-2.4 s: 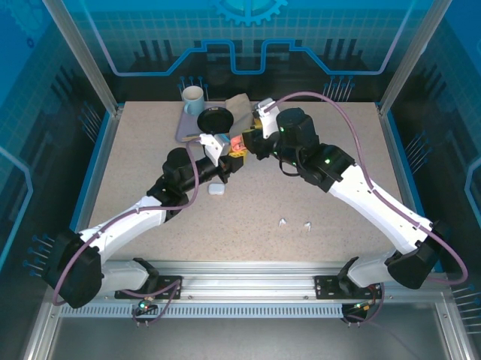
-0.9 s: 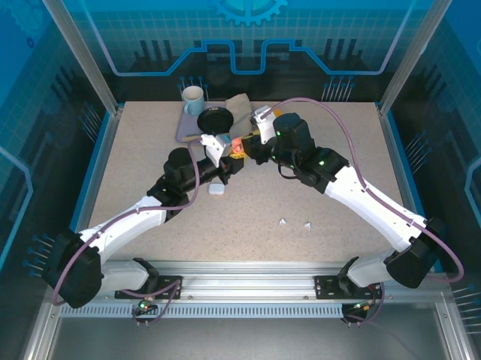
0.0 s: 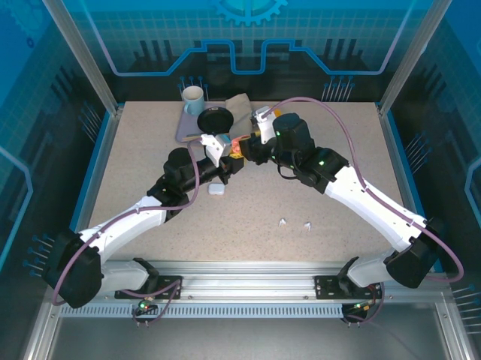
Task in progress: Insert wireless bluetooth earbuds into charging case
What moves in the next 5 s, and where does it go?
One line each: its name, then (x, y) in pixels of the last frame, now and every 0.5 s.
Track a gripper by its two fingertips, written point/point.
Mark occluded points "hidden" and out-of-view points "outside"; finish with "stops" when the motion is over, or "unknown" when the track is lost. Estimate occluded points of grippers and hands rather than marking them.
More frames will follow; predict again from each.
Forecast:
pink charging case: (241, 146) (241, 146) (241, 145) (248, 151) (257, 151) (272, 156) (281, 167) (277, 171) hidden hidden (277, 171)
robot's left gripper: (242, 144)/(246, 149) (242, 143)/(246, 148) (242, 143)/(246, 148) (250, 150)/(253, 155) (255, 151)/(258, 155) (275, 153)/(279, 155) (284, 172)/(288, 171) (267, 169)/(281, 167) (222, 138)/(243, 132) (157, 153)/(178, 139) (144, 163)/(162, 145)
robot's right gripper: (244, 137)/(255, 132) (246, 131)/(258, 127) (262, 114)/(275, 113) (246, 130)/(255, 129) (264, 143)/(274, 142) (298, 172)/(307, 174) (297, 176)/(306, 179) (293, 174)/(305, 178) (250, 167)/(269, 170) (212, 171)/(232, 171) (210, 179)/(231, 179)

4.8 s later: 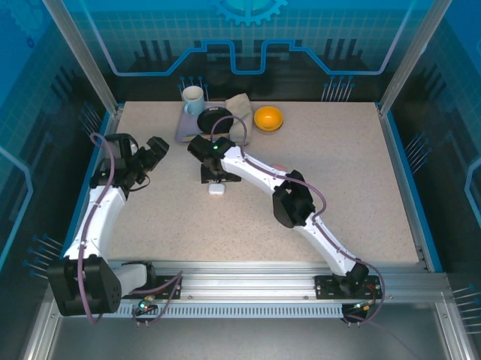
white charging case: (216, 189) (217, 189) (218, 190) (221, 190) (228, 189) (234, 188) (239, 187) (236, 187) stops
robot's left gripper: (145, 164)/(162, 145) (145, 163)/(163, 145) (153, 160)/(170, 143) (158, 163)/(173, 145) (173, 170)/(190, 154) (207, 187)/(223, 176) (232, 188)/(243, 183) (217, 177)/(233, 169) (185, 172)/(202, 160) stops
robot's right gripper: (211, 175)/(233, 175) (207, 184)/(228, 184) (210, 187)/(228, 184) (212, 187)/(229, 185) (229, 190)/(243, 190) (246, 181)/(258, 188) (241, 176)/(249, 184) (236, 171)/(251, 184) (225, 175)/(243, 185) (229, 182)/(246, 191) (230, 183)/(243, 189)

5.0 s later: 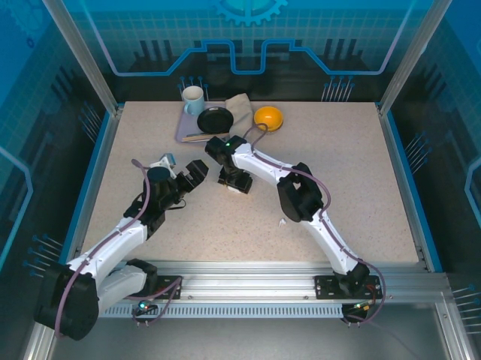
white charging case: (234, 187) (243, 190) (247, 179) (247, 179) (247, 178) (247, 178) (248, 176) (250, 171) (252, 170) stops
robot's left gripper: (188, 174)/(204, 163) (192, 182)/(208, 171) (220, 191)/(235, 185) (234, 180)/(244, 176) (240, 177)/(249, 174) (244, 176)/(249, 174) (248, 173)/(251, 172) (249, 173)/(251, 173) stops
robot's right gripper: (230, 183)/(243, 189) (239, 183)/(252, 190) (244, 169)/(254, 179) (243, 170)/(253, 181) (243, 169)/(252, 180) (242, 168)/(251, 179) (244, 163)/(256, 178) (264, 155)/(280, 165) (261, 163)/(275, 165) (277, 167)/(286, 170) (275, 163)/(282, 165)

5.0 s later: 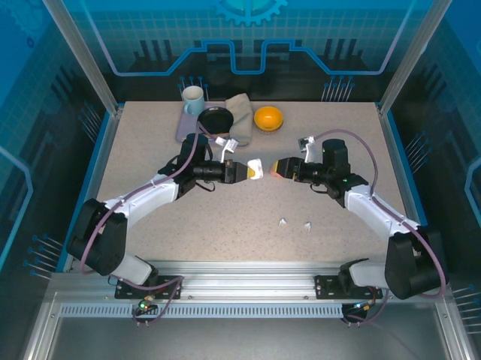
white charging case: (255, 169) (255, 168) (256, 166) (258, 161) (261, 156) (257, 166) (256, 172) (255, 172) (254, 173) (254, 173) (240, 159)
robot's left gripper: (252, 171)/(253, 171) (253, 169)/(254, 170) (253, 168)/(255, 168) (252, 166)/(257, 167) (233, 148)/(246, 152) (240, 167)/(249, 171) (248, 176)/(253, 179) (251, 179)/(255, 181) (253, 181)/(255, 182) (254, 180)/(256, 181) (244, 162)/(246, 165)
robot's right gripper: (275, 163)/(282, 165) (265, 167)/(270, 169) (261, 167)/(265, 168) (262, 165)/(262, 165) (270, 156)/(270, 156) (266, 163)/(266, 163) (263, 168)/(263, 168) (261, 169)/(261, 169) (260, 168)/(260, 168) (261, 165)/(267, 160) (289, 154)/(301, 155)

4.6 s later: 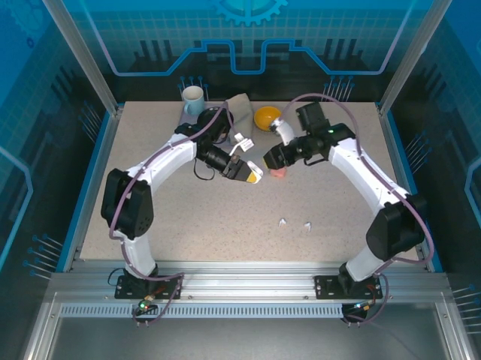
white charging case: (254, 173) (236, 155) (228, 158) (222, 159) (221, 159) (223, 160) (226, 160) (229, 160) stops
robot's left gripper: (253, 181)/(255, 181) (239, 159)/(242, 162) (226, 150)/(231, 153) (224, 159)/(228, 162) (223, 159)/(228, 162) (225, 161)/(229, 164) (227, 160)/(231, 164) (231, 160)/(235, 164) stops
robot's right gripper: (265, 159)/(274, 154) (288, 164)/(302, 167) (283, 197)/(297, 204) (280, 208)/(291, 218) (279, 209)/(290, 219) (279, 212)/(290, 221) (279, 213)/(289, 221) stops

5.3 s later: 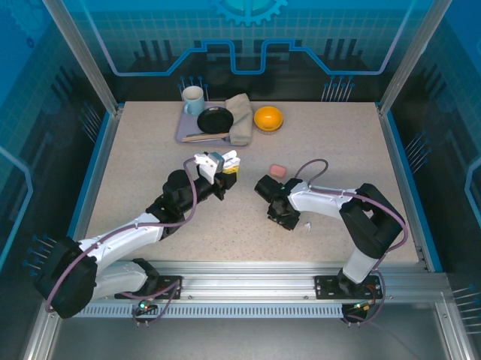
white charging case: (230, 160) (231, 162) (230, 164) (237, 157) (244, 150) (253, 144) (256, 140) (257, 139) (257, 141) (258, 145) (260, 151)
white earbud: hidden hidden hidden hidden hidden (262, 135) (258, 134) (258, 137) (259, 139) (260, 142) (262, 149)
robot's left gripper: (232, 161)/(236, 164) (232, 162)/(237, 166) (232, 164)/(237, 168) (232, 165)/(237, 168) (239, 154)/(244, 158) (256, 144)/(261, 148) (261, 139)/(265, 144) (262, 138)/(266, 142) (261, 136)/(265, 140) (260, 146)/(264, 149) (263, 151)/(266, 155)
robot's right gripper: (279, 216)/(286, 221) (280, 217)/(285, 219) (282, 211)/(286, 212) (282, 179)/(286, 180) (276, 139)/(279, 140) (271, 127)/(273, 127) (264, 127)/(266, 127) (262, 129)/(265, 129) (266, 128)/(268, 128) (275, 122)/(282, 125) (270, 138)/(279, 142)

